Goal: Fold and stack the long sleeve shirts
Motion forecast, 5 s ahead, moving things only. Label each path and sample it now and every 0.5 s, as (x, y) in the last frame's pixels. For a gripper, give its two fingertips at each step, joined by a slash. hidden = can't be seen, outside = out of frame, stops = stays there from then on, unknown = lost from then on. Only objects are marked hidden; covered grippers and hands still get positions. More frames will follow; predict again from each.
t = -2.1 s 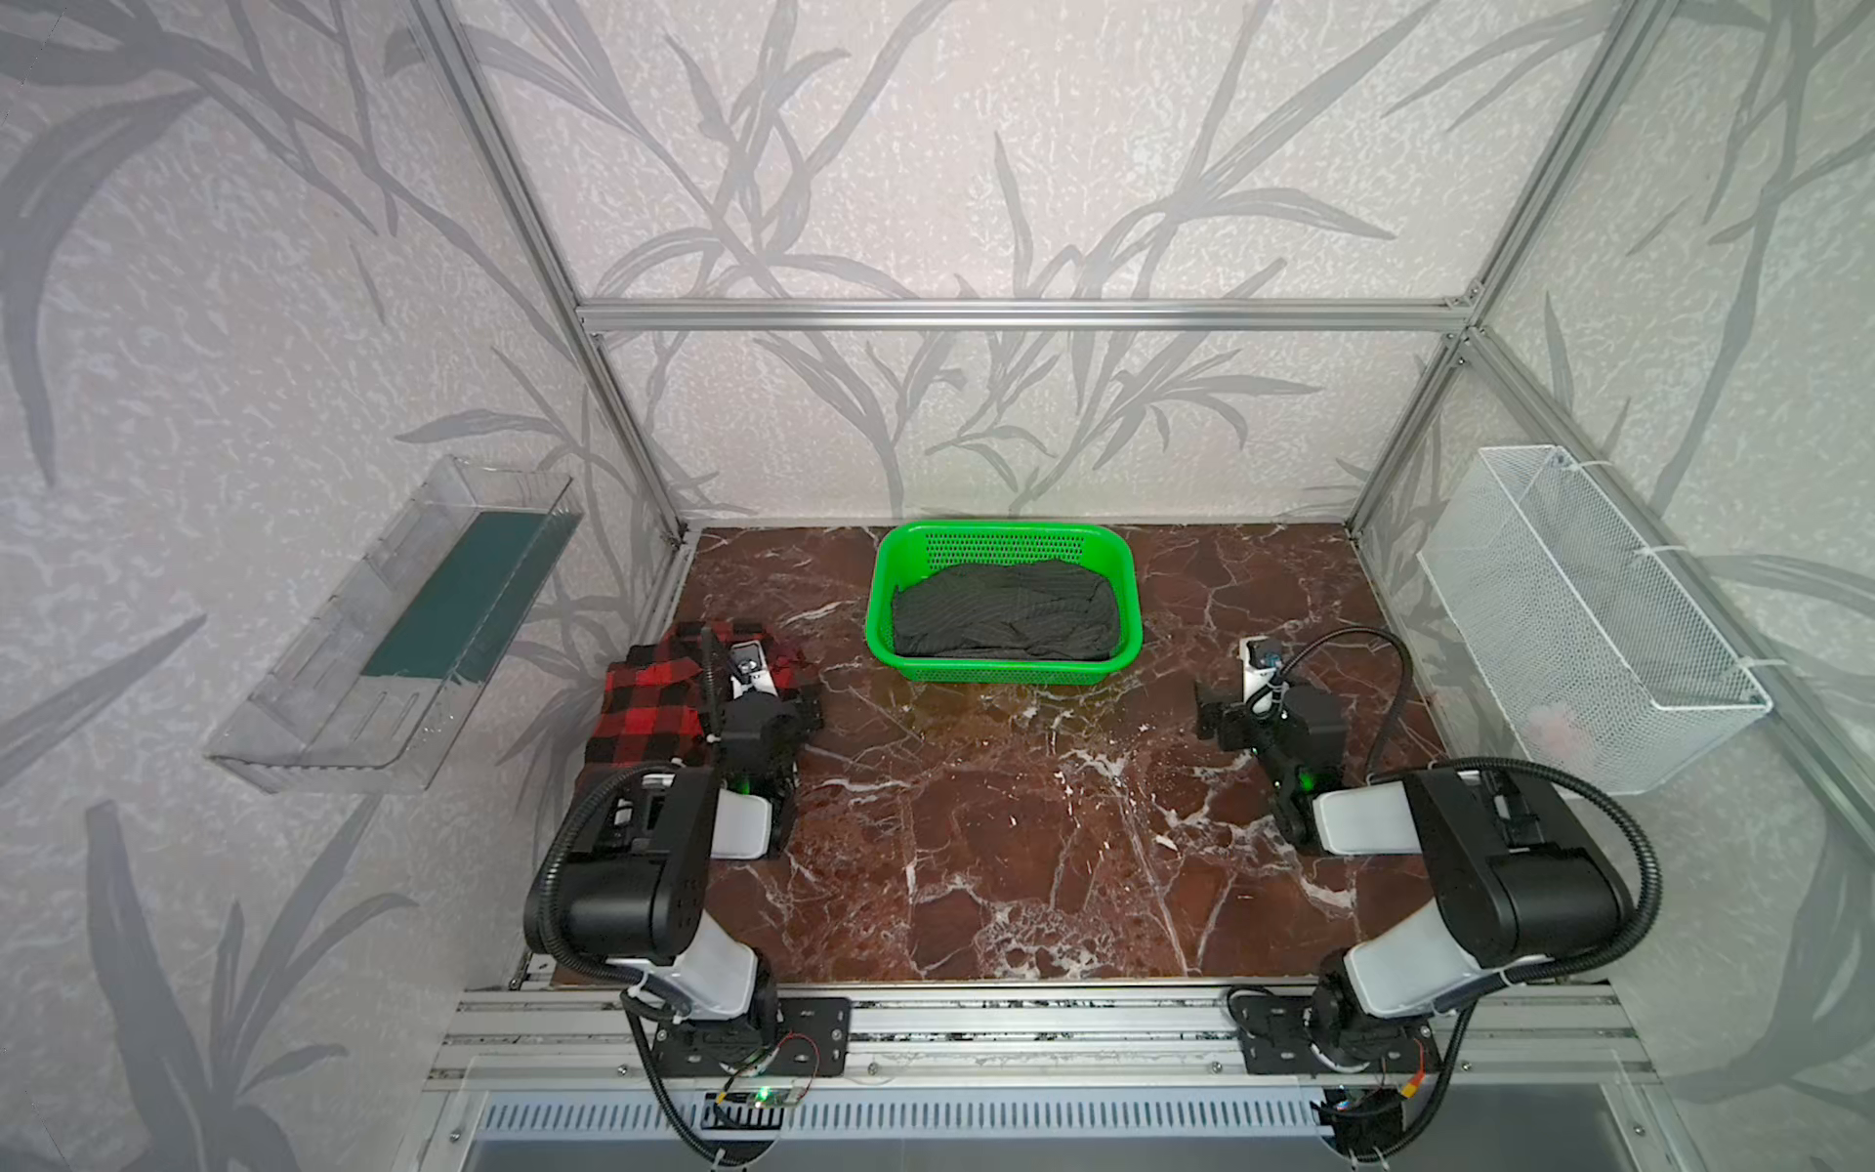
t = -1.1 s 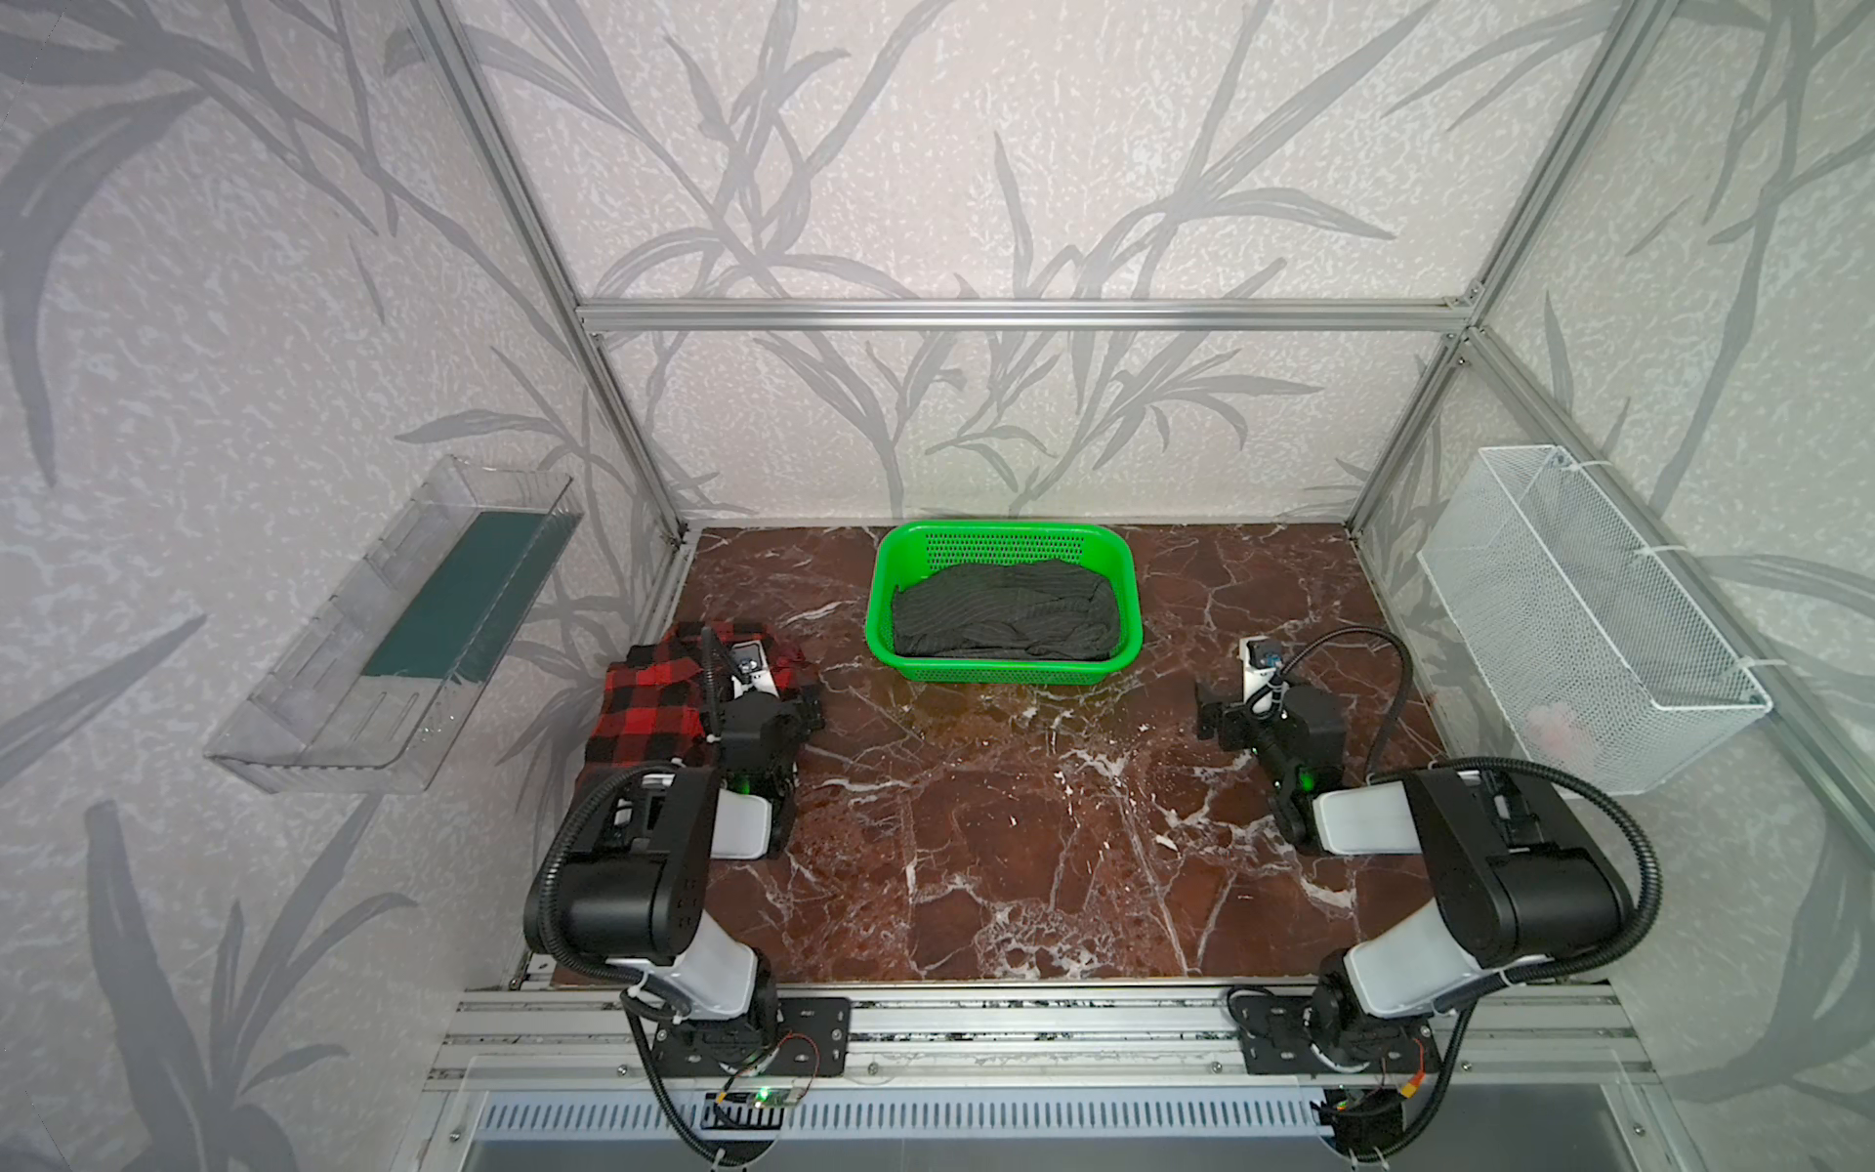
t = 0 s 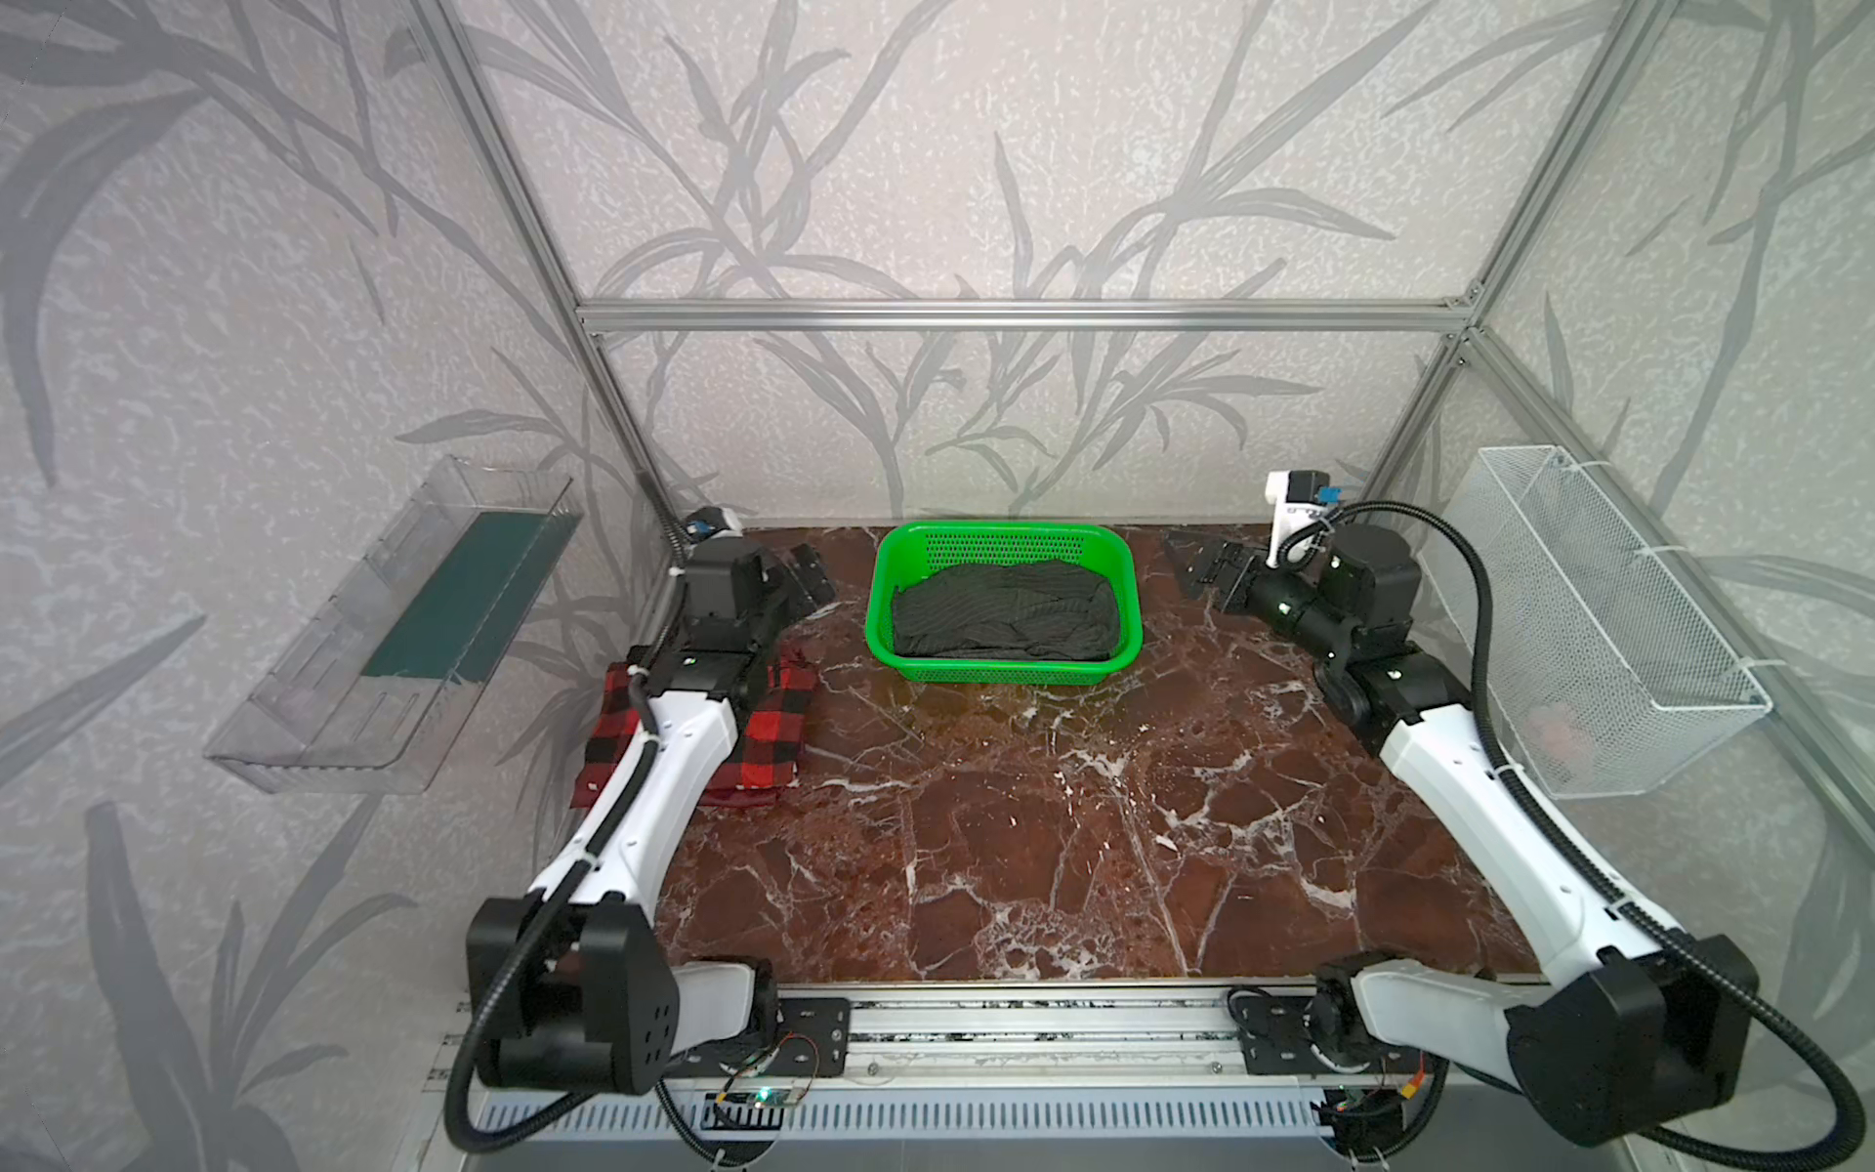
dark grey pinstriped shirt: (1005, 612) (1005, 612) (1005, 612) (1012, 598) (866, 372) (776, 586) (806, 609) (867, 697) (896, 727) (934, 753) (964, 755)
green plastic basket: (1002, 601) (1002, 601) (1002, 601) (1002, 601) (1002, 601) (1002, 601) (1066, 612) (1266, 645) (1362, 648) (1371, 630) (1367, 628)
left gripper: (765, 554)/(823, 560) (884, 566)/(923, 572) (1004, 578)/(1023, 584) (1033, 533)/(1045, 539) (840, 428)/(849, 443) (756, 428)/(765, 442) (779, 533)/(785, 548) (861, 595)/(867, 609) (905, 636)/(911, 648) (958, 659)/(961, 671) (1013, 656)/(1014, 667)
right gripper: (1181, 574)/(1222, 542) (1175, 598)/(1212, 573) (1170, 622)/(1203, 603) (1155, 639)/(1182, 614) (1137, 625)/(1164, 599) (1125, 624)/(1145, 604) (1172, 659)/(1183, 648) (1307, 750)/(1318, 741) (1348, 750)/(1359, 744) (1351, 732)/(1362, 727) (1334, 732)/(1366, 723)

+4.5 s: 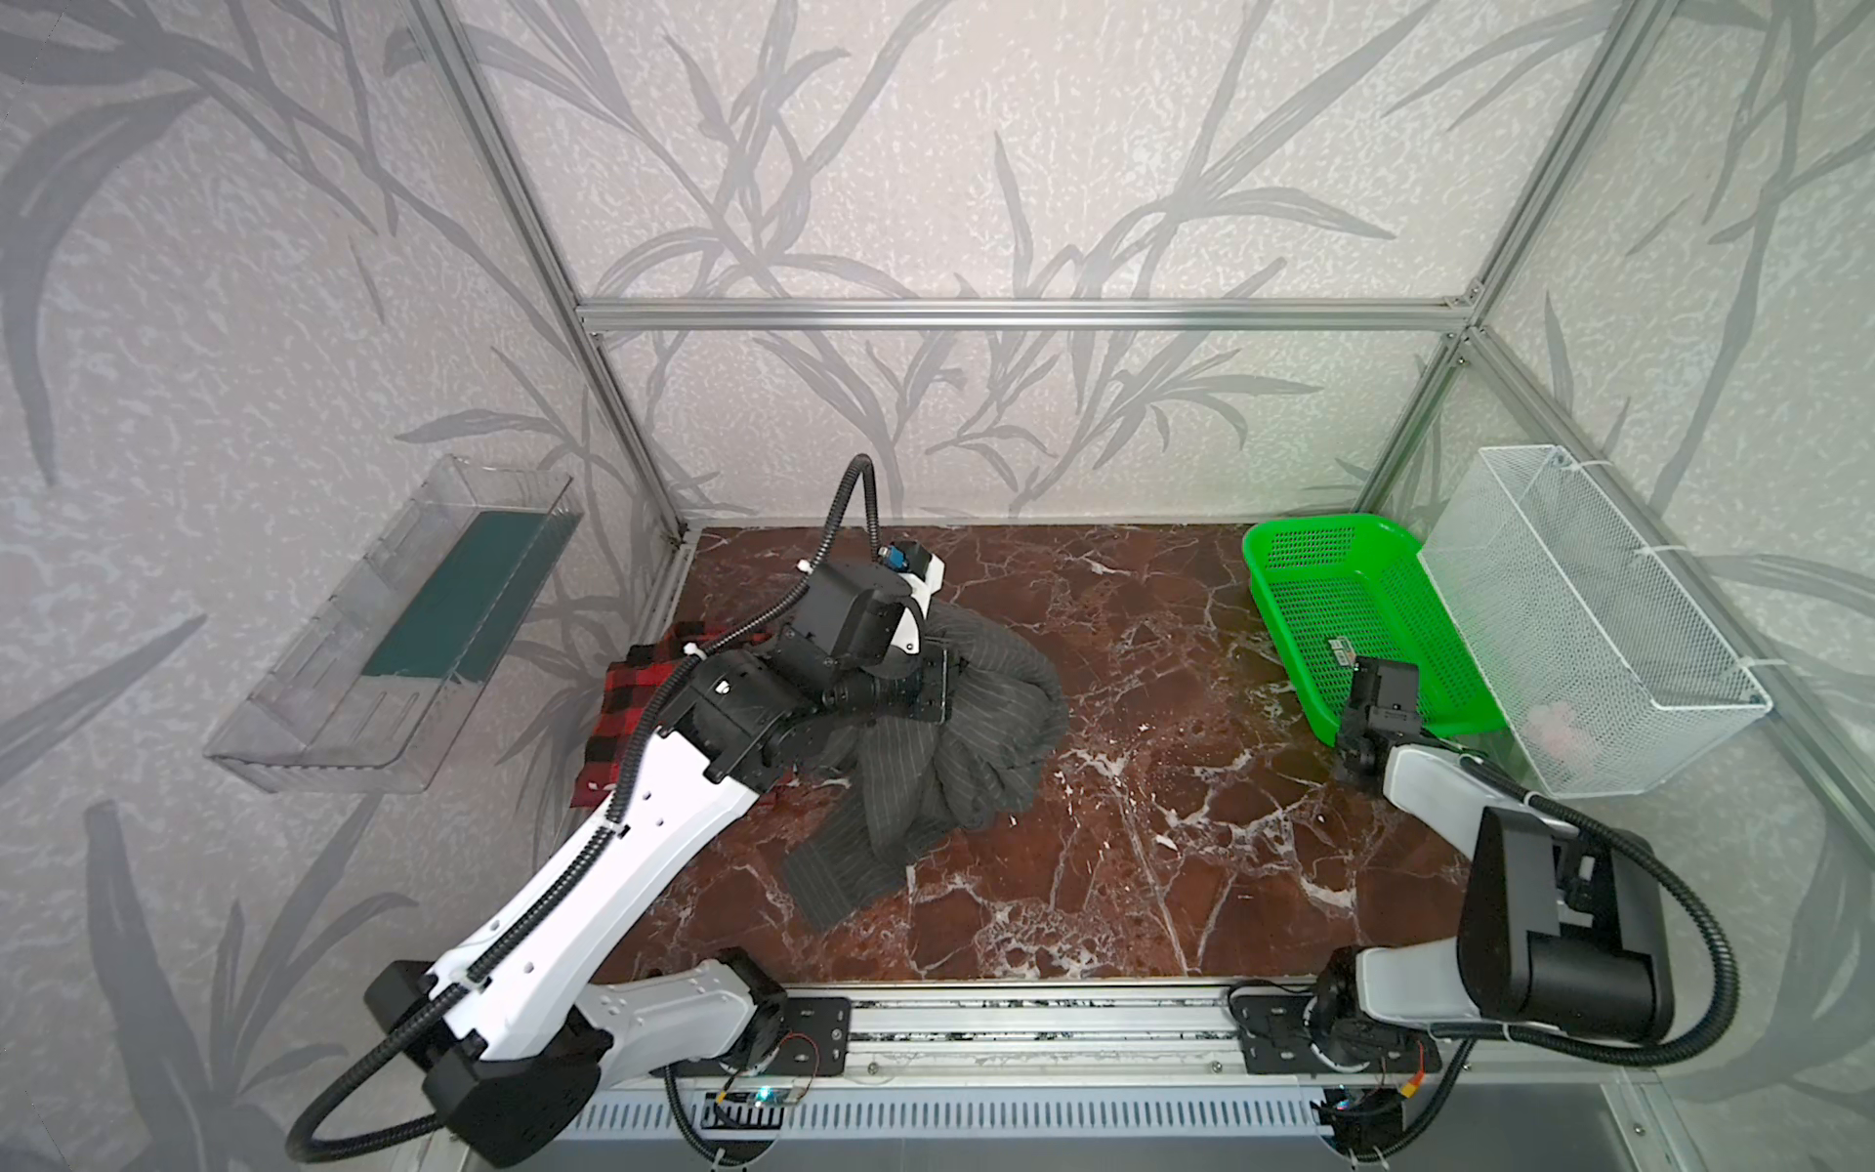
dark grey pinstriped shirt: (934, 753) (964, 755) (985, 757) (993, 758) (996, 759) (1007, 757) (1026, 753) (1044, 750) (1046, 748) (1081, 721) (1118, 733)
left gripper: (958, 659)/(961, 671) (1013, 656)/(1014, 667) (1052, 655)/(1050, 666) (1066, 658)/(1062, 670) (1071, 665)/(1056, 686) (1011, 734)/(984, 774) (959, 792)/(926, 836) (936, 817)/(899, 857) (914, 829)/(894, 849) (872, 687)/(867, 699) (877, 580)/(879, 592)
right gripper: (1351, 732)/(1362, 727) (1334, 732)/(1366, 723) (1278, 736)/(1317, 722) (1162, 746)/(1188, 725) (1119, 749)/(1132, 734) (1160, 733)/(1165, 723) (1198, 719)/(1204, 707) (1223, 712)/(1228, 700) (1230, 710)/(1236, 699) (1251, 672)/(1257, 660) (1264, 666)/(1270, 654)

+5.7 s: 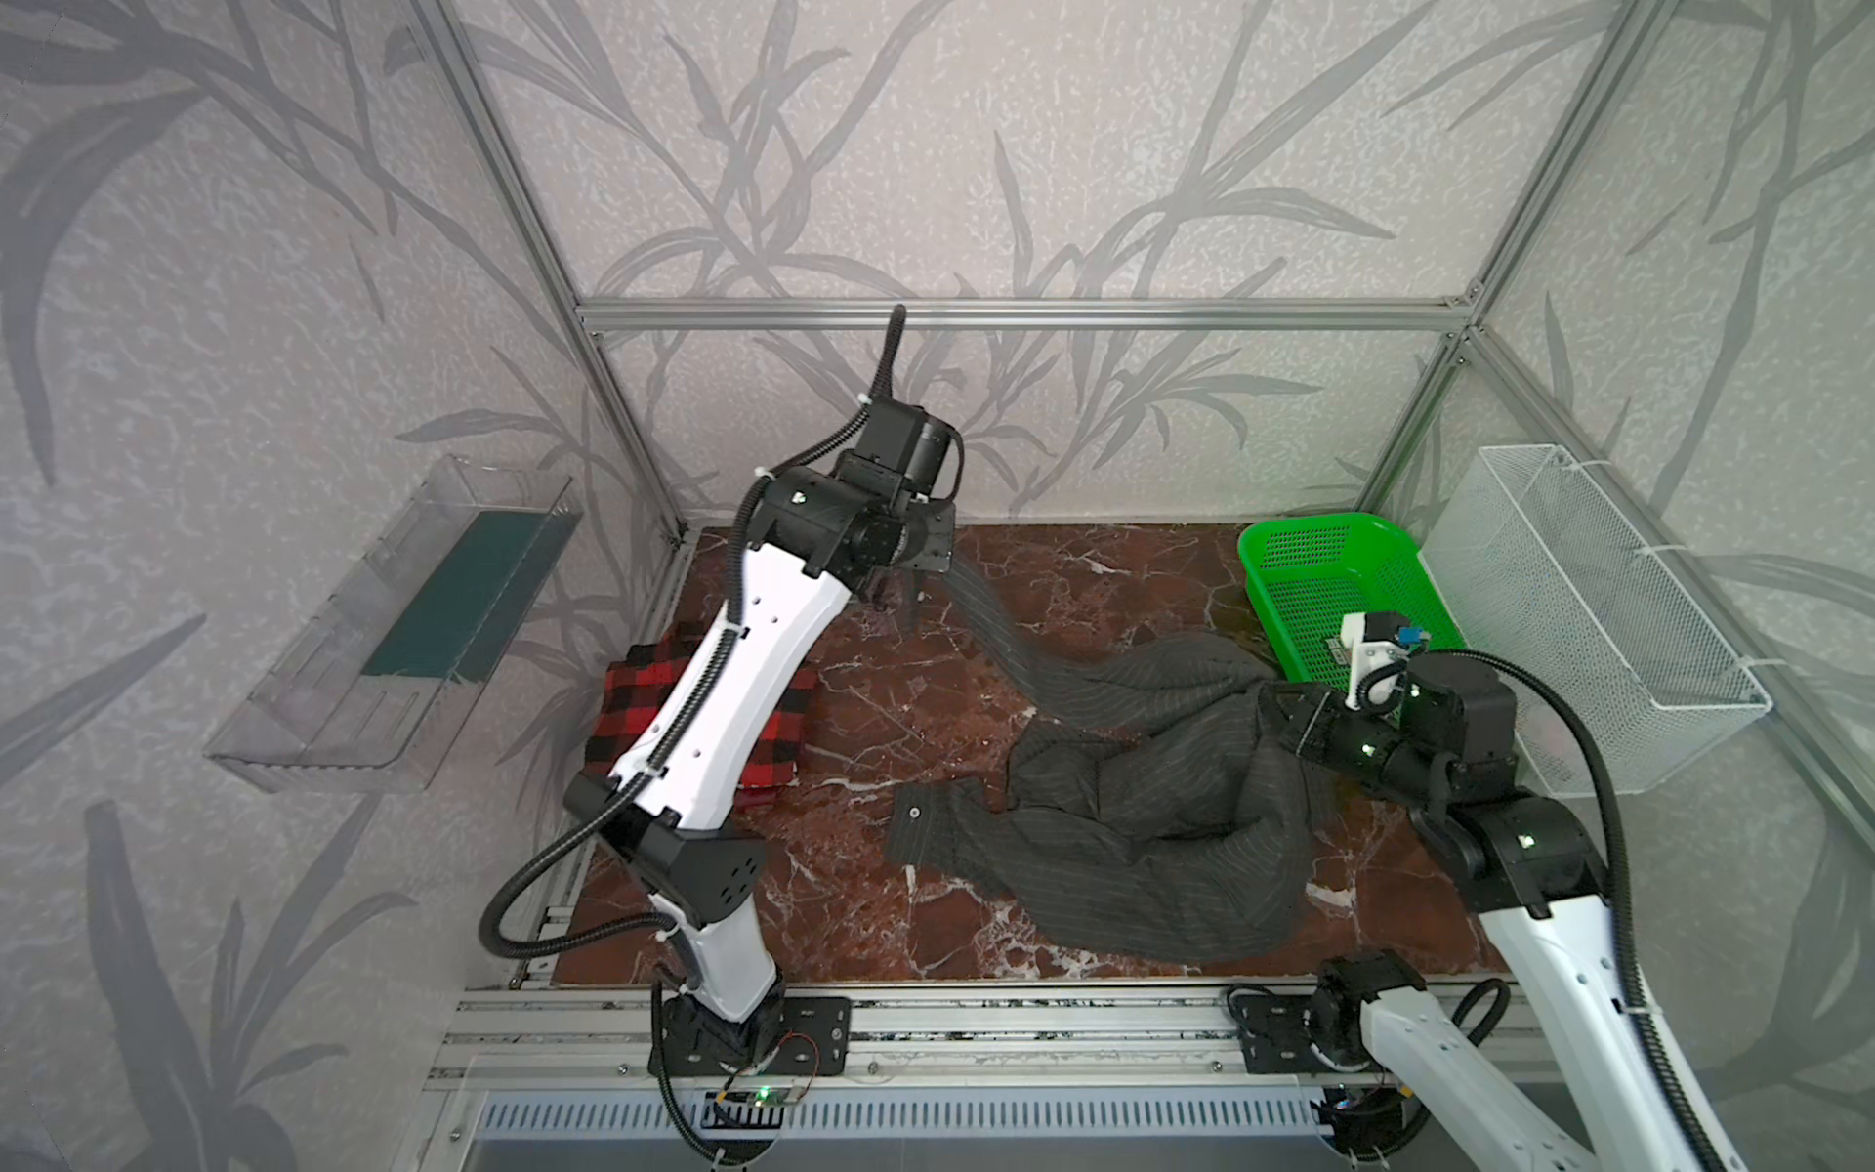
dark grey pinstriped shirt: (1148, 803) (1148, 815) (1146, 823) (1150, 815) (1155, 806) (1160, 797) (1148, 733) (1135, 668) (1169, 638) (1219, 677) (1143, 756)
left gripper: (941, 551)/(949, 560) (1040, 542)/(1046, 554) (1084, 575)/(1087, 590) (1076, 638)/(1070, 659) (1064, 703)/(1049, 731) (1052, 768)/(1028, 803) (964, 706)/(951, 733) (876, 644)/(873, 663) (794, 612)/(797, 628) (777, 626)/(780, 642) (914, 645)/(920, 656)
right gripper: (1269, 709)/(1274, 697) (1186, 706)/(1207, 680) (1088, 665)/(1111, 639) (1153, 640)/(1172, 618) (1230, 616)/(1244, 599) (1307, 592)/(1315, 580) (1396, 584)/(1403, 571) (1485, 576)/(1491, 562) (1656, 568)/(1663, 551) (1752, 525)/(1760, 506) (1356, 445)/(1365, 431)

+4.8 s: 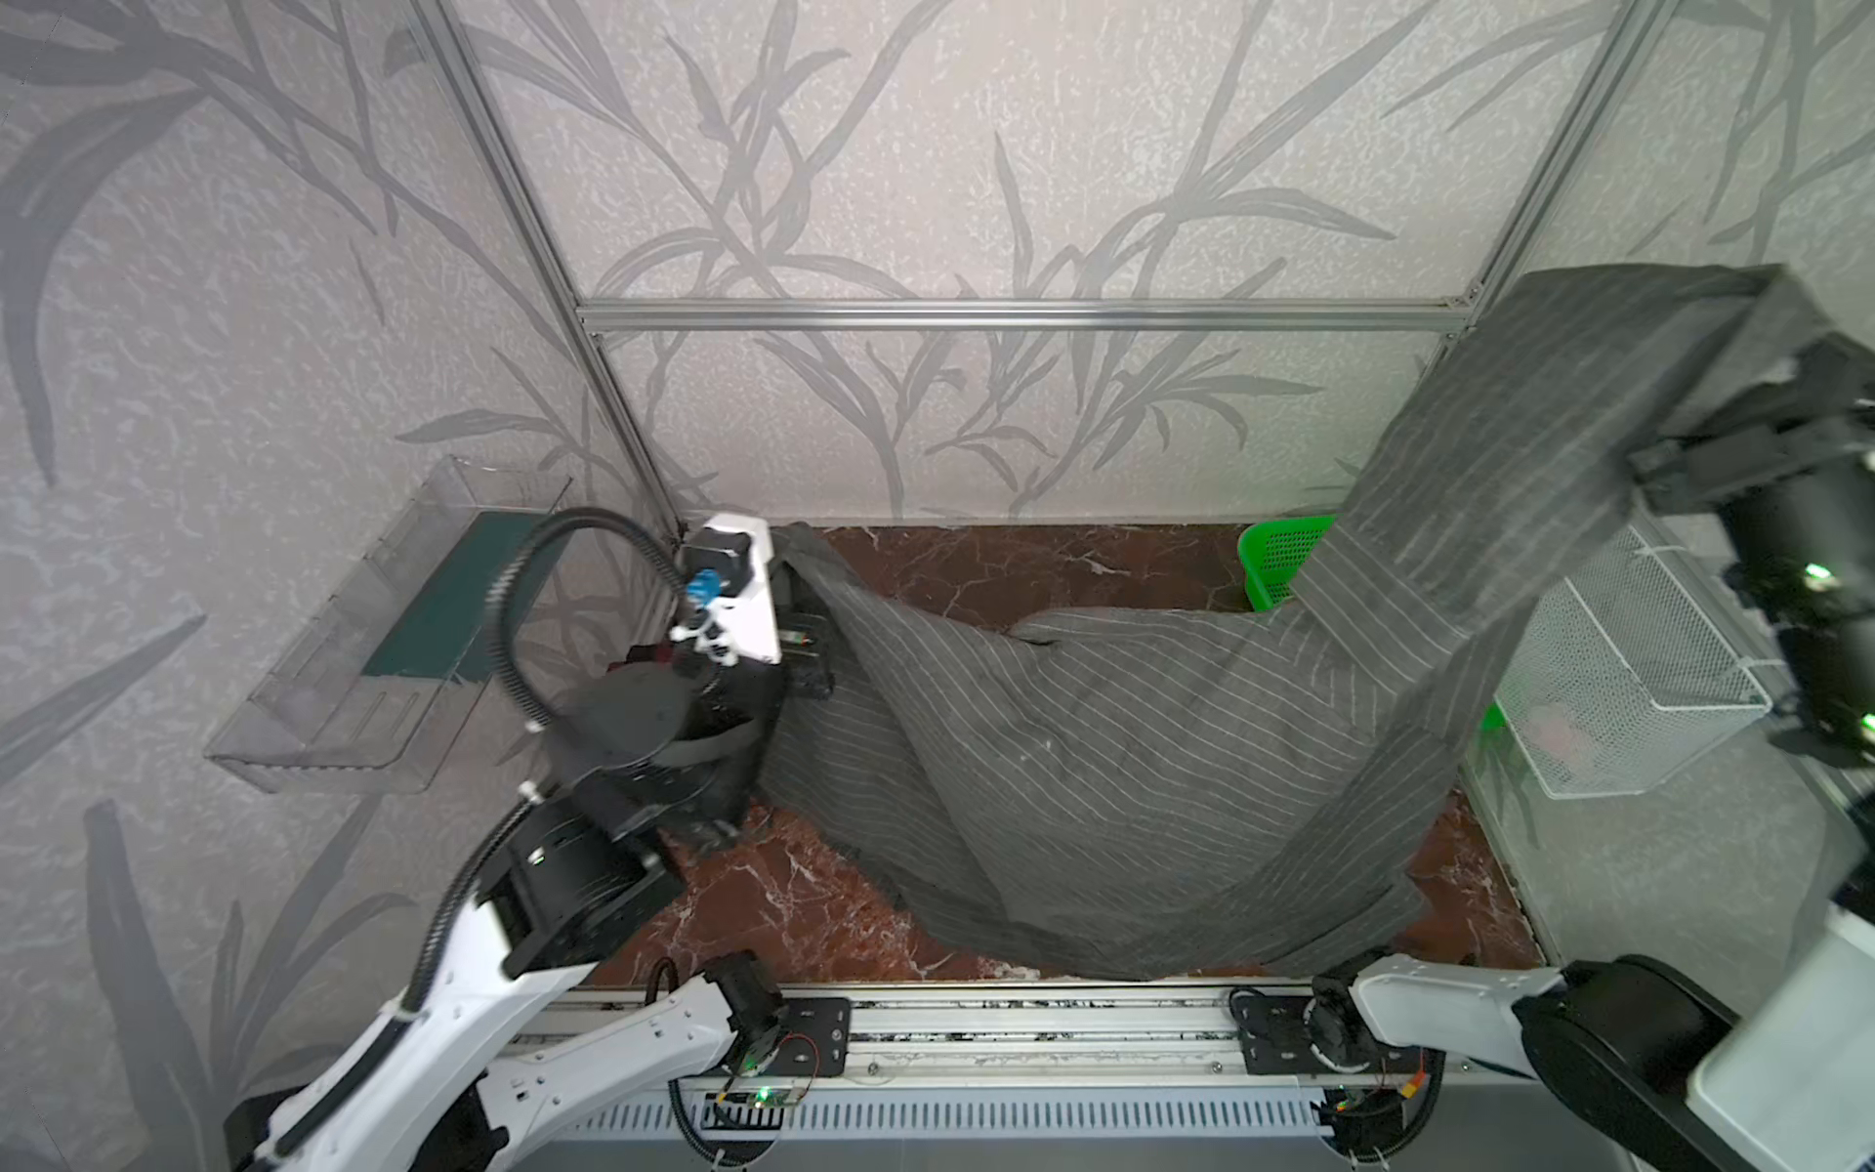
dark grey pinstriped shirt: (1201, 718) (1083, 759) (1042, 762) (1040, 762) (1040, 762) (1044, 756) stops
left gripper: (817, 633)/(820, 648) (916, 646)/(923, 656) (905, 643)/(915, 651) (885, 636)/(896, 642) (875, 638)/(887, 643) (865, 654)/(878, 660) (855, 676)/(869, 682) (848, 724)/(863, 723) (846, 766)/(860, 757) (843, 755)/(857, 747) (841, 738)/(850, 730)
right gripper: (1629, 469)/(1635, 451) (1283, 470)/(1290, 457) (1214, 483)/(1221, 463) (1181, 478)/(1189, 442) (1149, 684)/(1164, 655) (1160, 758)/(1172, 737) (1175, 699)/(1186, 683) (1142, 694)/(1152, 661) (1104, 781)/(1110, 741) (1104, 863)/(1116, 828) (1163, 856)/(1172, 838)

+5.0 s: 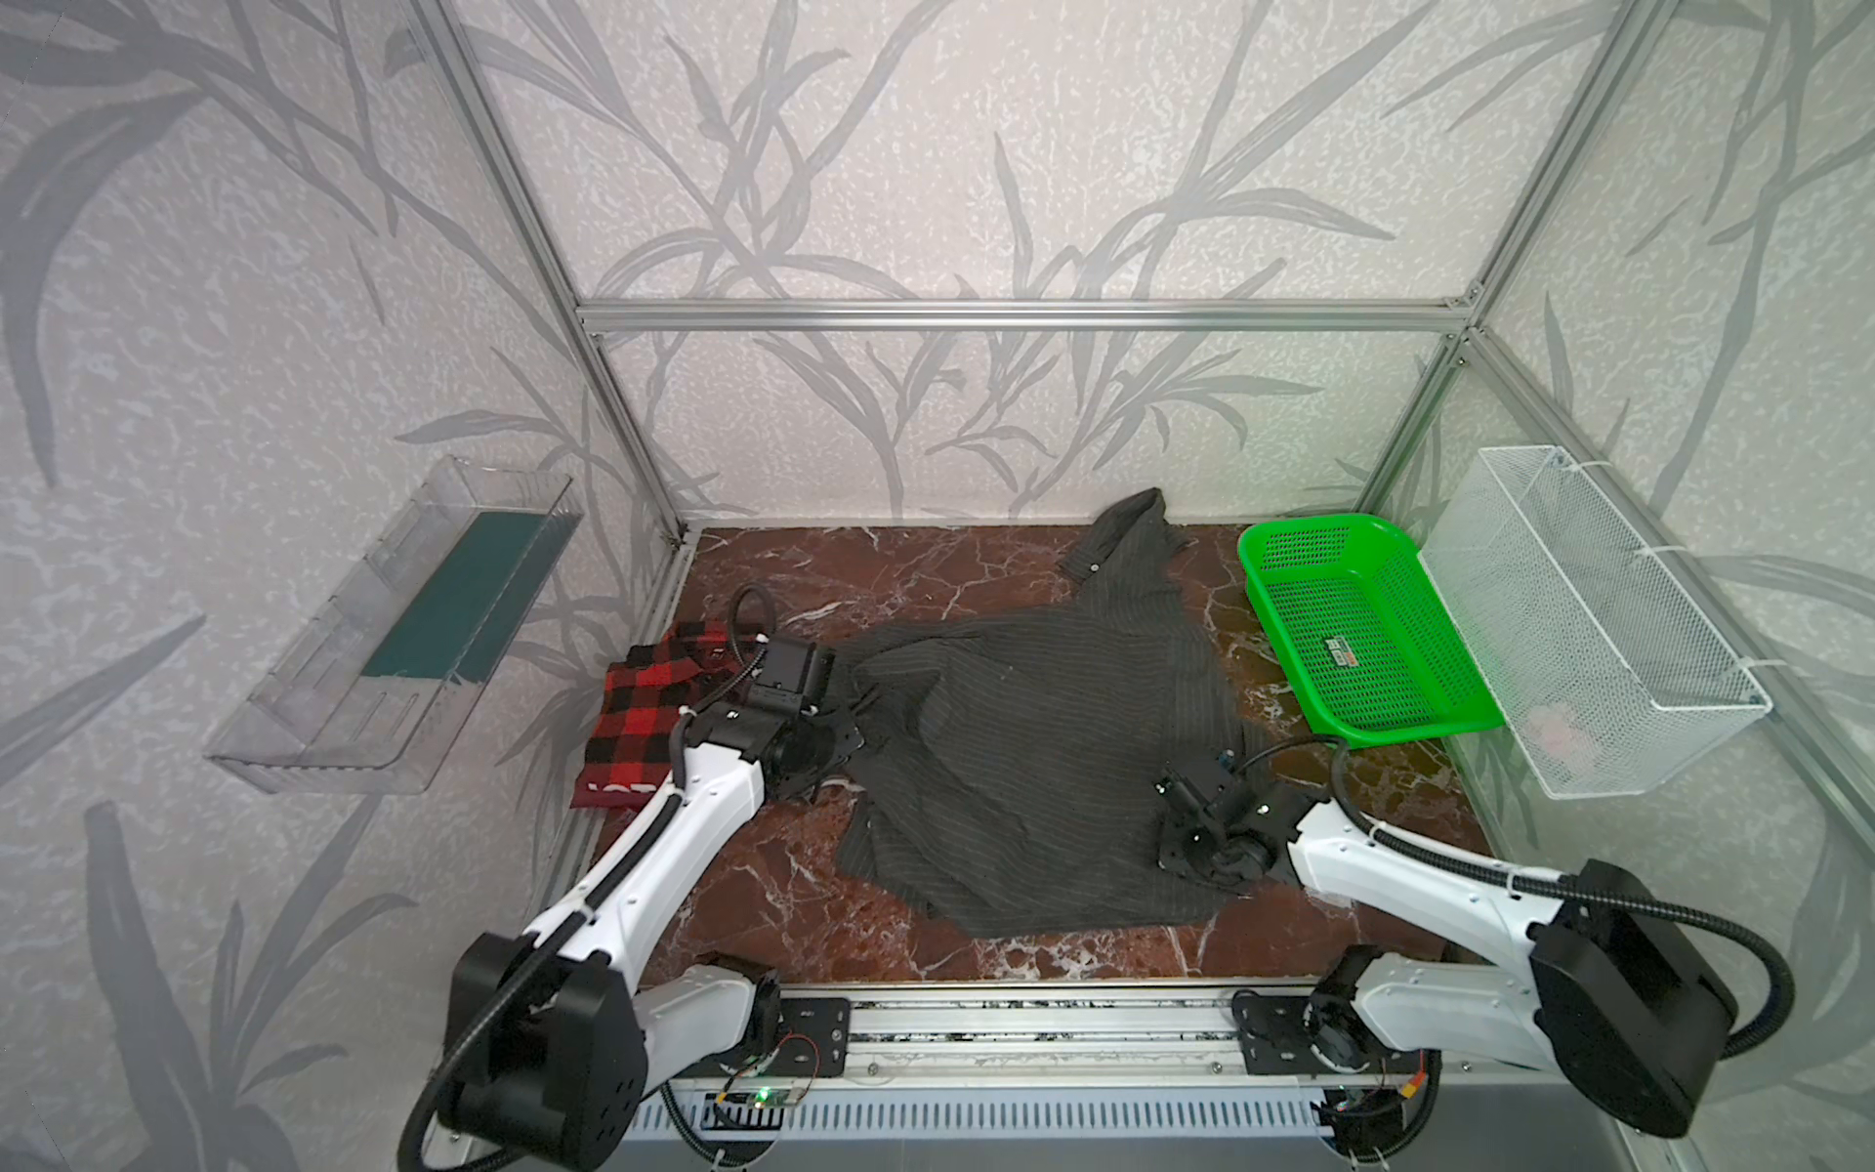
dark grey pinstriped shirt: (1049, 747) (1052, 734) (1052, 730) (1052, 730) (1052, 730) (1052, 730) (1052, 730) (1052, 728) (1064, 713) (1109, 717) (1084, 712)
left gripper: (841, 738)/(850, 730) (828, 727)/(837, 718) (834, 719)/(843, 711) (835, 718)/(844, 709) (835, 718)/(844, 709) (835, 718)/(844, 709) (835, 718)/(844, 709) (834, 723)/(843, 714) (829, 754)/(838, 745) (817, 796)/(826, 787) (819, 809)/(827, 800)
right gripper: (1163, 856)/(1172, 838) (1139, 817)/(1149, 799) (1027, 854)/(1041, 819) (897, 895)/(906, 848) (851, 908)/(857, 865) (862, 901)/(868, 873) (873, 894)/(879, 882) (1013, 855)/(1019, 843) (1287, 764)/(1293, 752) (1479, 675)/(1486, 661) (1371, 599)/(1380, 588)

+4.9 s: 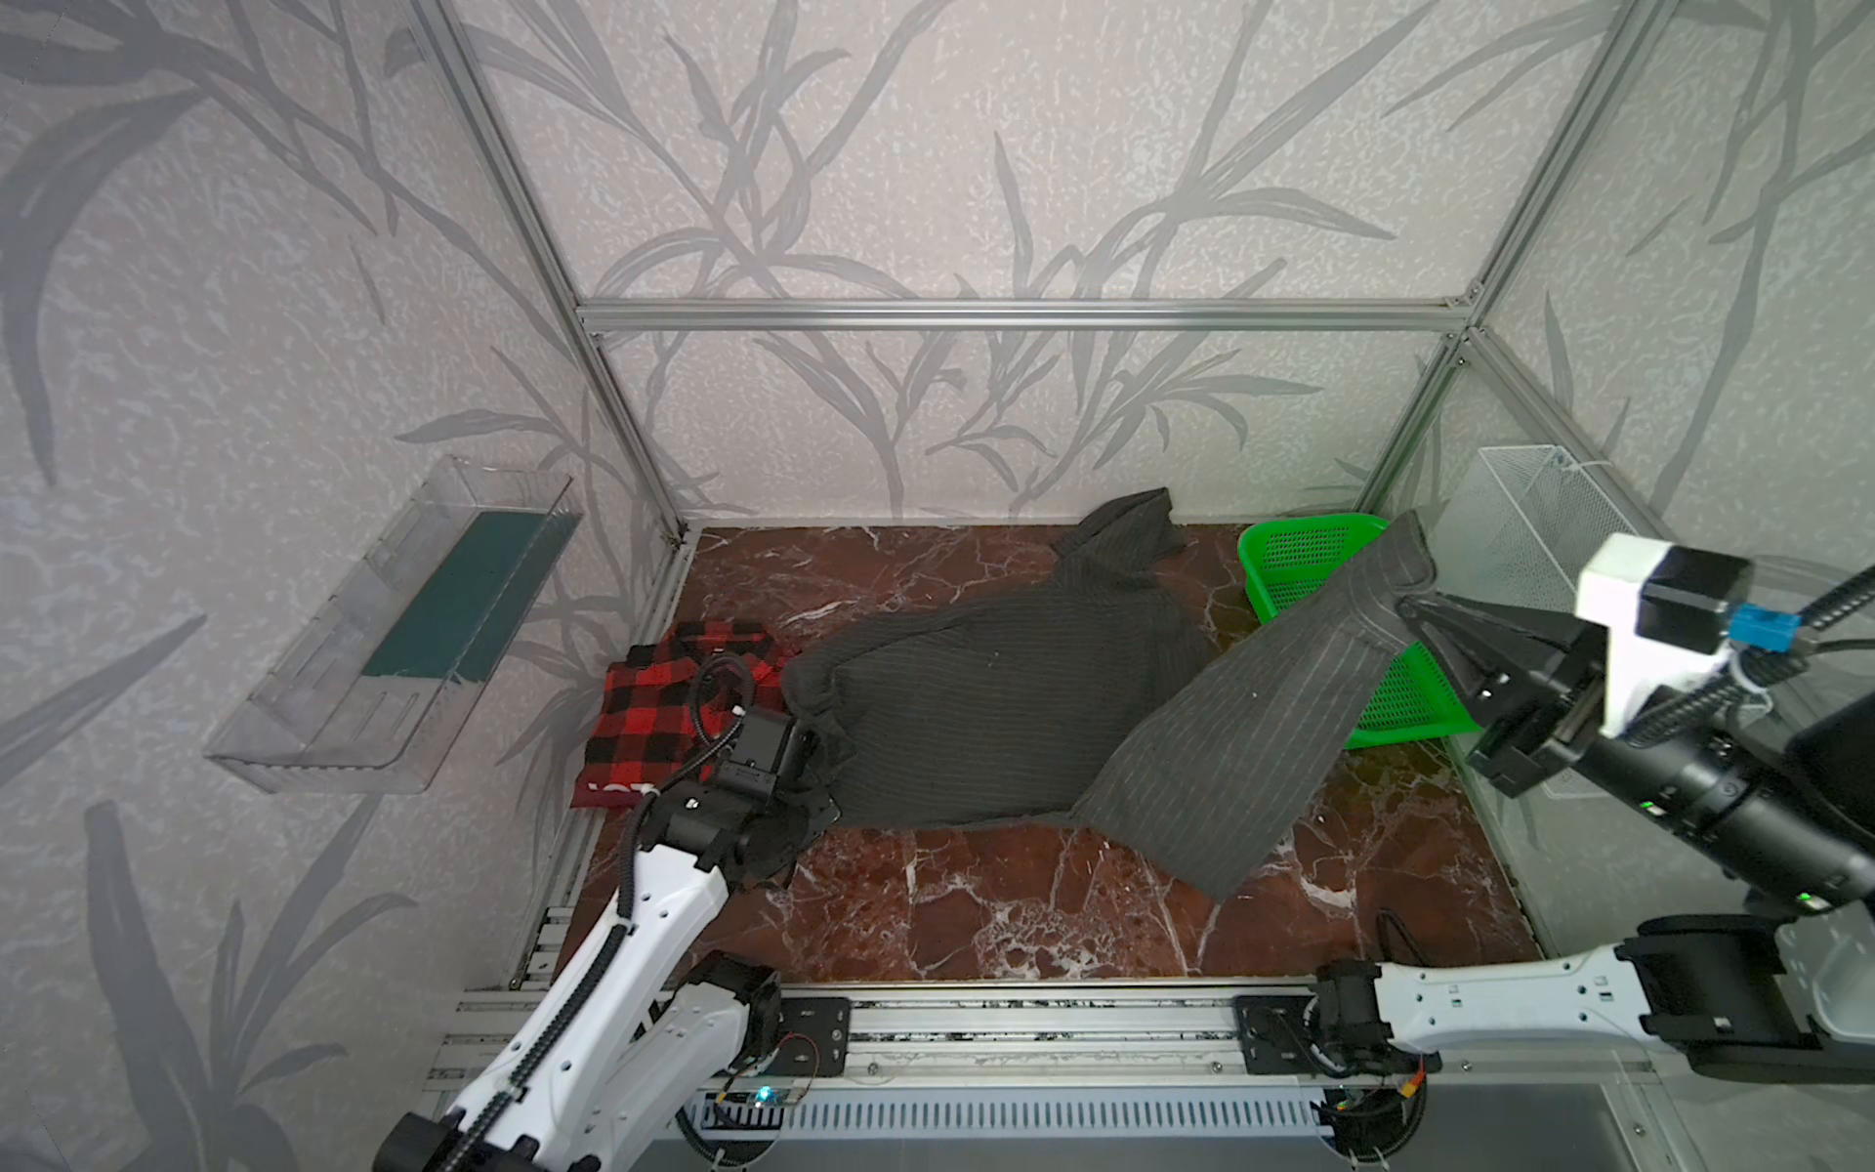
dark grey pinstriped shirt: (1090, 712) (1060, 712) (1060, 703) (1048, 689) (1041, 686) (1038, 688) stops
left gripper: (817, 815)/(826, 806) (823, 788)/(832, 779) (826, 759)/(838, 750) (816, 754)/(831, 748) (812, 746)/(827, 742) (821, 714)/(836, 708) (826, 687)/(838, 679) (829, 676)/(838, 667) (808, 690)/(817, 682) (796, 697)/(805, 688) (788, 700)/(797, 691)
right gripper: (1397, 609)/(1406, 598) (1266, 560)/(1274, 548) (1245, 469)/(1254, 457) (1196, 403)/(1203, 391) (1172, 373)/(1178, 362) (1167, 395)/(1172, 383) (1159, 467)/(1165, 455) (1099, 589)/(1105, 577) (1002, 681)/(1010, 669) (916, 726)/(925, 714) (835, 762)/(844, 750)

